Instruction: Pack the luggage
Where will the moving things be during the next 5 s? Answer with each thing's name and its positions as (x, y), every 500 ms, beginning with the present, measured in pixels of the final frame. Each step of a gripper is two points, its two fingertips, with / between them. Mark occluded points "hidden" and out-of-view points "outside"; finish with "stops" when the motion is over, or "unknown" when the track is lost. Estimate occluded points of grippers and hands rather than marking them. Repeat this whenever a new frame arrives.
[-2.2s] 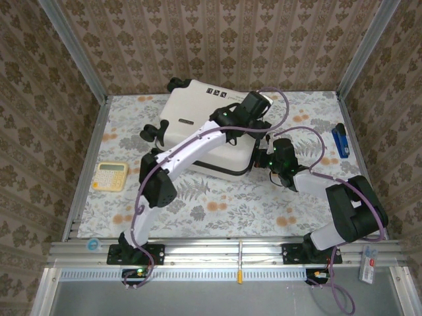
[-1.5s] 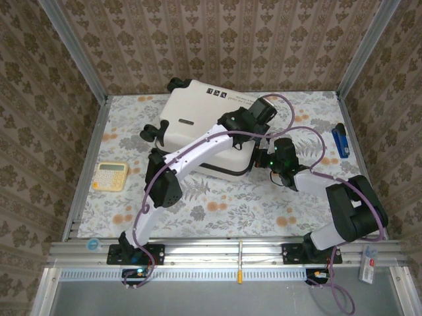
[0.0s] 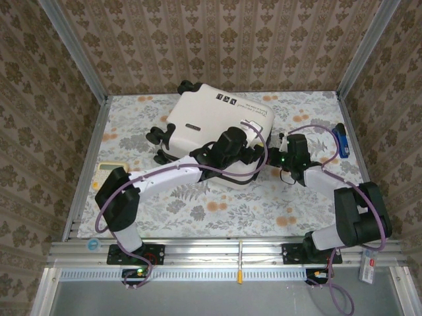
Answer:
white hard-shell suitcase: (217, 135) (218, 135) (219, 135) (222, 132) (225, 128) (226, 126) (226, 126) (226, 126) (226, 126) (226, 126) (220, 129)
robot's left gripper: (245, 137)/(260, 147) (245, 138)/(259, 148) (210, 133)/(228, 141) (185, 125)/(203, 127) (189, 103)/(204, 106) (210, 117)/(228, 126) (244, 122)/(261, 137) (255, 122)/(271, 138) (252, 127)/(267, 141) (250, 130)/(264, 144) (239, 138)/(252, 152)
robot's right gripper: (267, 153)/(267, 153) (272, 141)/(273, 141) (273, 141)/(273, 141) (275, 142)/(275, 142) (278, 148)/(278, 148) (279, 147)/(279, 147) (279, 147)/(279, 148) (279, 147)/(279, 147) (281, 146)/(281, 146) (286, 139)/(286, 139) (277, 151)/(277, 151)

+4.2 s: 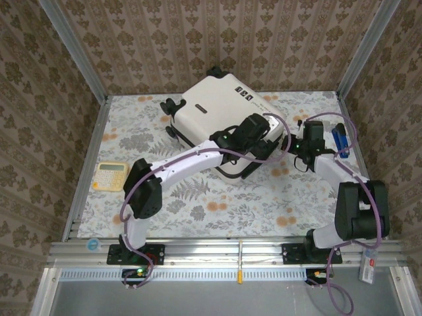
white hard-shell suitcase: (226, 126) (223, 127) (217, 131) (212, 134) (212, 134) (212, 134) (210, 136) stops
robot's left gripper: (251, 129)/(266, 143) (248, 132)/(261, 146) (229, 142)/(242, 156) (211, 141)/(227, 156) (164, 137)/(186, 142) (164, 147)/(182, 146) (168, 139)/(182, 136) (165, 127)/(181, 126) (205, 127)/(225, 137) (231, 128)/(249, 140) (230, 127)/(248, 138)
robot's right gripper: (286, 140)/(286, 140) (285, 141)/(285, 141) (263, 160)/(263, 160) (260, 164)/(260, 164) (270, 137)/(283, 139) (257, 125)/(268, 128) (251, 138)/(258, 138) (248, 156)/(256, 154) (260, 169)/(270, 168) (246, 190)/(258, 189) (240, 184)/(253, 185)

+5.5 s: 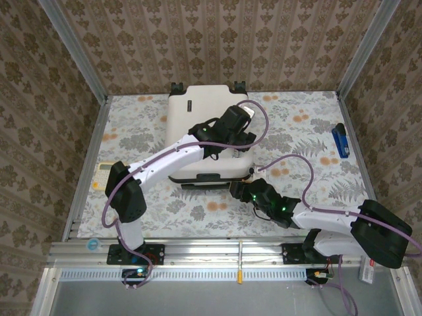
robot's left gripper: (230, 127)/(248, 137) (231, 126)/(249, 136) (232, 125)/(250, 134) (232, 125)/(250, 134) (237, 125)/(254, 136) stops
robot's right gripper: (233, 182)/(244, 182) (242, 179)/(250, 180) (263, 171)/(271, 173) (254, 176)/(263, 176) (254, 178)/(255, 178) (256, 176)/(256, 176) (257, 174)/(260, 174) (251, 180)/(261, 179) (248, 175)/(252, 175) (250, 175)/(250, 175) (253, 173)/(253, 173)

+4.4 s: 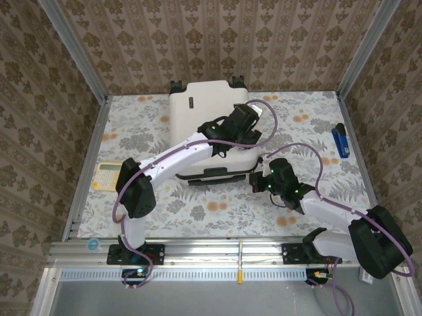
white hard-shell suitcase: (213, 132) (213, 131) (213, 131) (212, 130) (211, 129) (211, 128) (210, 127) (207, 128) (199, 130) (196, 131) (195, 130)
robot's left gripper: (237, 124)/(253, 135) (240, 124)/(255, 134) (240, 125)/(255, 134) (240, 123)/(255, 132) (239, 122)/(255, 130) (239, 121)/(254, 129) (239, 122)/(254, 129) (235, 126)/(250, 133) (220, 135)/(234, 143) (217, 128)/(233, 138) (219, 127)/(235, 137)
robot's right gripper: (250, 175)/(250, 175) (252, 174)/(252, 174) (258, 171)/(258, 171) (259, 168)/(259, 168) (261, 164)/(261, 164) (261, 162)/(261, 162) (261, 158)/(261, 158) (261, 159)/(262, 159) (255, 170)/(256, 170) (243, 176)/(249, 174) (235, 173)/(241, 171)

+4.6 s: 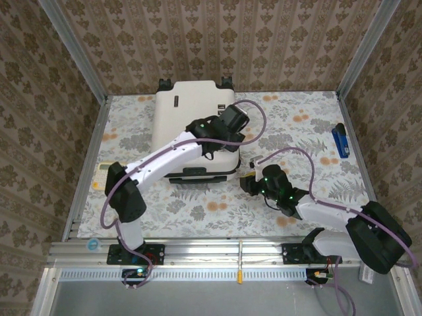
white hard-shell suitcase: (196, 131) (195, 130) (194, 128) (193, 127) (193, 126) (192, 126) (192, 126) (191, 127) (188, 129) stops
robot's left gripper: (218, 127)/(234, 138) (218, 126)/(235, 136) (216, 125)/(233, 135) (216, 125)/(233, 134) (216, 126)/(232, 133) (217, 127)/(232, 134) (217, 127)/(232, 133) (216, 128)/(232, 134) (210, 133)/(225, 141) (208, 135)/(222, 144) (208, 135)/(222, 144)
robot's right gripper: (241, 177)/(246, 175) (234, 173)/(240, 170) (233, 174)/(237, 172) (233, 171)/(233, 171) (236, 171)/(236, 171) (237, 170)/(237, 170) (240, 166)/(240, 166) (242, 149)/(242, 149) (236, 155)/(243, 154) (230, 171)/(236, 168) (228, 168)/(233, 165)

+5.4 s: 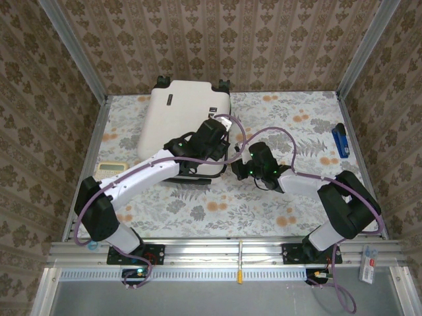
robot's right gripper: (232, 164)/(233, 163) (235, 162)/(240, 160) (228, 177)/(233, 174) (227, 170)/(231, 167) (229, 167)/(231, 165) (228, 167)/(232, 163) (228, 165)/(228, 165) (226, 169)/(226, 169) (222, 175)/(222, 174) (221, 173)/(221, 173) (227, 162)/(231, 159)

